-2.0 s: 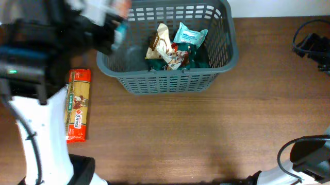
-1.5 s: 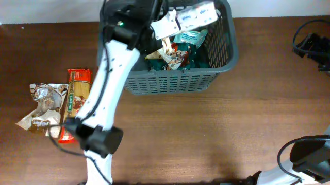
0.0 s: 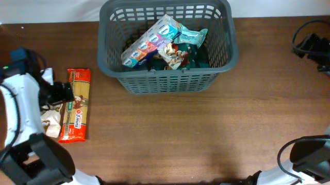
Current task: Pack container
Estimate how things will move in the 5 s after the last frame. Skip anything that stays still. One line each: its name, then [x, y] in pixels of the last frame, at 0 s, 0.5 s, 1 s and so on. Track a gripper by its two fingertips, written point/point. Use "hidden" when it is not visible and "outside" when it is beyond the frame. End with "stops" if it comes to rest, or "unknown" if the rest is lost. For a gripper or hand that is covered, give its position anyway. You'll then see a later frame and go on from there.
orange spaghetti packet: [76, 105] [74, 101] [72, 96] [55, 54] [125, 22] [171, 41] [158, 63] stops
robot's left gripper: [47, 110]/[73, 101] [68, 112]/[87, 109] [78, 112]/[79, 111] [43, 46]/[44, 46] [133, 7]/[133, 9] [157, 51]/[157, 52] [142, 28]/[154, 52] outside/[36, 47] [36, 110]/[59, 105] [43, 114]/[60, 110] [49, 112]/[62, 110]

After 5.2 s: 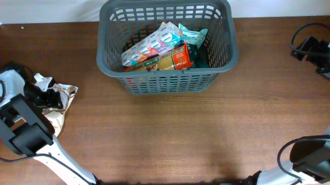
beige and brown snack pouch: [52, 108] [55, 105] [51, 92] [62, 28] [150, 24] [146, 52] [144, 62] stops
robot's left gripper: [49, 110]/[64, 108] [56, 104]/[56, 104] [51, 89]/[51, 89] outside [148, 24]/[148, 24] [155, 38]/[161, 52] [125, 17]/[150, 35] [21, 34]/[59, 30] [16, 39]/[54, 34] stops
robot's right gripper: [292, 53]/[315, 69] [292, 54]/[315, 69] [292, 54]/[315, 69] [292, 54]/[315, 70] [292, 54]/[315, 70] [292, 54]/[315, 70] [293, 53]/[316, 68] [284, 41]/[311, 49] [281, 32]/[310, 38] [281, 33]/[310, 38] [264, 96]/[302, 92]

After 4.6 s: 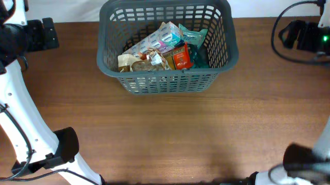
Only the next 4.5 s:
robot's left gripper: [17, 39]/[54, 34] [17, 39]/[54, 34] [17, 39]/[54, 34] [17, 39]/[54, 34] [21, 52]/[58, 47] [33, 87]/[74, 83] [75, 119]/[106, 118] [80, 122]/[109, 121] [85, 124]/[112, 123] [85, 124]/[112, 123]
robot's right gripper: [280, 35]/[310, 40] [248, 113]/[282, 107] [229, 127]/[255, 122] stops

